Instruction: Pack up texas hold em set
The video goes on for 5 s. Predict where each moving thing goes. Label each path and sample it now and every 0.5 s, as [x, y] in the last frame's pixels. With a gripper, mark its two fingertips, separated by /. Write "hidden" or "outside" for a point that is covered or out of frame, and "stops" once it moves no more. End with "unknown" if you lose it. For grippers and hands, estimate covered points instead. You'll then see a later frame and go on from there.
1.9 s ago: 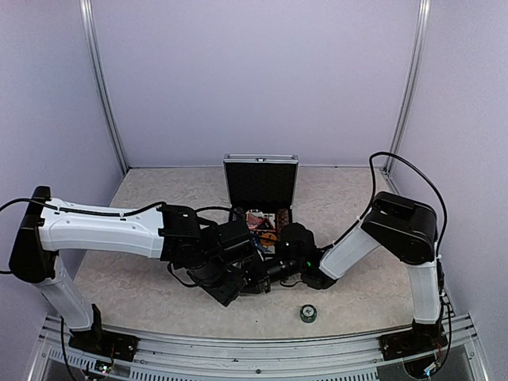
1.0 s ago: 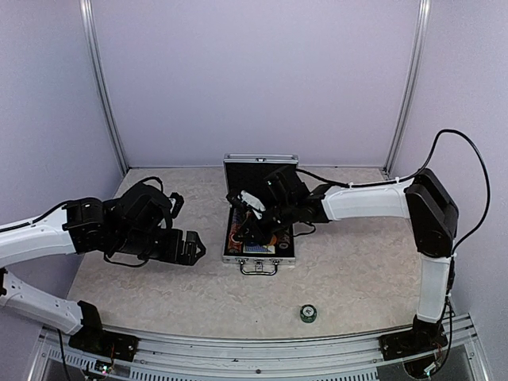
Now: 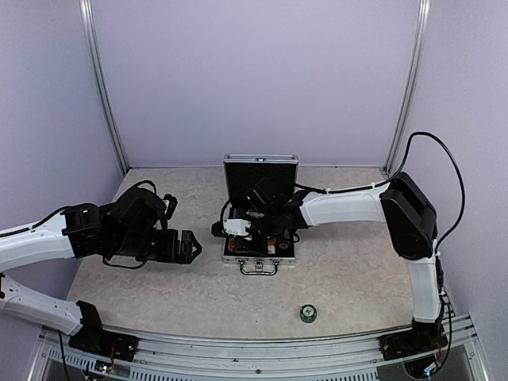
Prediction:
robot's left gripper: [169, 249]/[200, 249] [171, 249]/[202, 249] [174, 249]/[205, 250] [179, 252]/[210, 253] [192, 255]/[222, 259] [197, 256]/[226, 261] stops
robot's right gripper: [235, 250]/[235, 249] [234, 252]/[234, 242] [235, 240]/[239, 216] [249, 242]/[264, 212] [275, 243]/[301, 227] [288, 296]/[318, 279] [292, 318]/[319, 302] [296, 324]/[316, 310] [300, 323]/[316, 312] stops

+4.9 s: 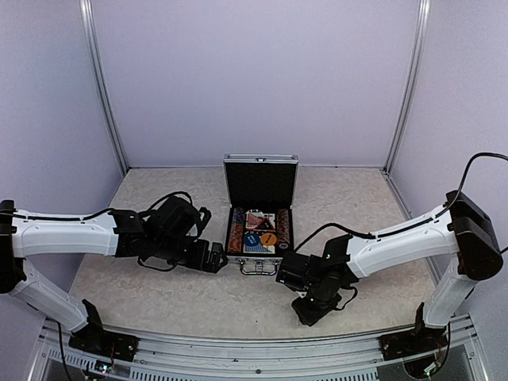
robot's left gripper: [196, 257]/[226, 261] [198, 259]/[226, 261] [207, 264]/[233, 264] [229, 278]/[248, 274] [253, 289]/[266, 282] [265, 293]/[273, 284] [272, 293]/[274, 283] [274, 294]/[274, 282] [275, 293]/[276, 281] [278, 295]/[279, 284] [279, 297]/[281, 287]
robot's right gripper: [302, 322]/[314, 314] [300, 322]/[311, 313] [290, 313]/[301, 304] [287, 309]/[297, 299] [286, 310]/[295, 300] [284, 307]/[294, 297] [282, 305]/[292, 295] [280, 307]/[290, 296] [279, 306]/[288, 295] stops

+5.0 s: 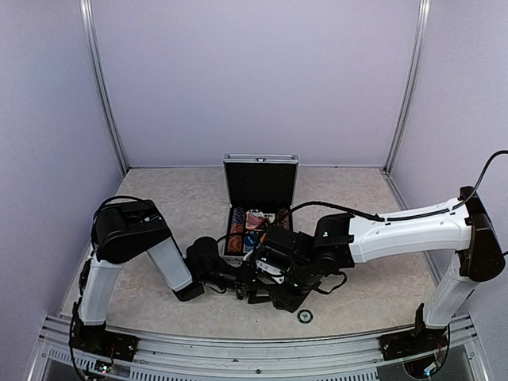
green poker chip stack: hidden [280, 305] [280, 307] [281, 310] [282, 312] [282, 311] [283, 310] [284, 310] [291, 314] [305, 316] [305, 316]
robot's left gripper: [279, 297]/[280, 286] [280, 298]/[281, 289] [279, 299]/[281, 289] [279, 300]/[281, 290] [279, 301]/[281, 291] [279, 301]/[281, 293] [278, 302]/[281, 294] [277, 305]/[280, 297] [267, 300]/[269, 291] stops
robot's right gripper: [276, 306]/[285, 295] [276, 307]/[285, 296] [276, 310]/[285, 299] [279, 316]/[287, 305] [277, 316]/[285, 305] [279, 315]/[286, 303] [280, 313]/[287, 301] [281, 314]/[287, 302] [290, 320]/[295, 308] [303, 319]/[310, 307] [303, 317]/[310, 305]

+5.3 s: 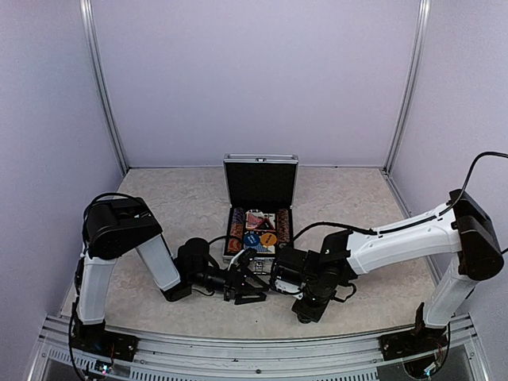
robot's right gripper: [303, 318]/[309, 306] [302, 320]/[309, 308] [301, 321]/[307, 309] [301, 320]/[308, 309] [302, 320]/[309, 308] [302, 321]/[309, 309] [302, 322]/[310, 309] [301, 324]/[311, 307] [297, 323]/[309, 303] [295, 321]/[308, 301] [298, 316]/[314, 293]

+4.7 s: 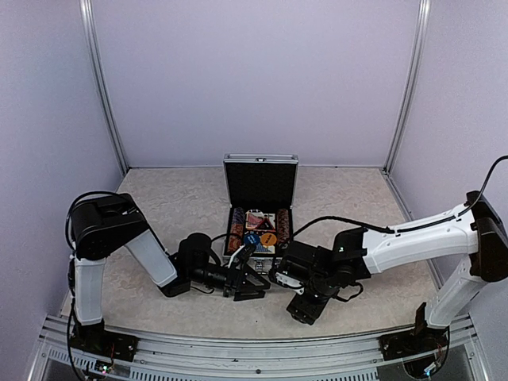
robot's left gripper: [263, 294]/[268, 286] [260, 293]/[267, 287] [260, 289]/[268, 283] [259, 288]/[267, 281] [259, 288]/[267, 281] [259, 288]/[267, 281] [263, 286]/[269, 279] [266, 288]/[272, 281] [275, 293]/[280, 287] [279, 296]/[284, 291] [282, 299]/[286, 294]
robot's right gripper: [295, 318]/[308, 297] [301, 318]/[319, 293] [298, 321]/[316, 298] [300, 323]/[314, 306] [298, 320]/[306, 310] [298, 320]/[306, 310] [297, 321]/[305, 311] [286, 312]/[293, 301] [282, 309]/[289, 298] stops

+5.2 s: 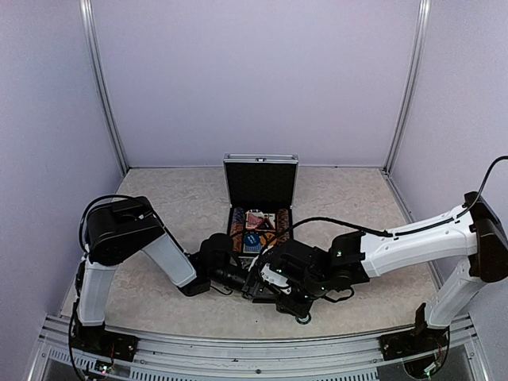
green poker chip stack: hidden hidden hidden hidden hidden [277, 296] [288, 258] [291, 228] [284, 242] hidden hidden
robot's left gripper: [283, 301]/[287, 297] [283, 302]/[286, 298] [284, 304]/[287, 300] [285, 306]/[287, 304] [281, 306]/[283, 304] [276, 298]/[280, 296] [285, 258]/[291, 258] [287, 224]/[293, 228] [275, 236]/[279, 243] [278, 241]/[280, 251] [281, 243]/[283, 252]
robot's right gripper: [280, 308]/[286, 297] [279, 309]/[286, 297] [279, 310]/[285, 299] [281, 312]/[287, 301] [277, 316]/[290, 293] [281, 304]/[300, 274] [303, 294]/[326, 266] [311, 276]/[338, 251] stops

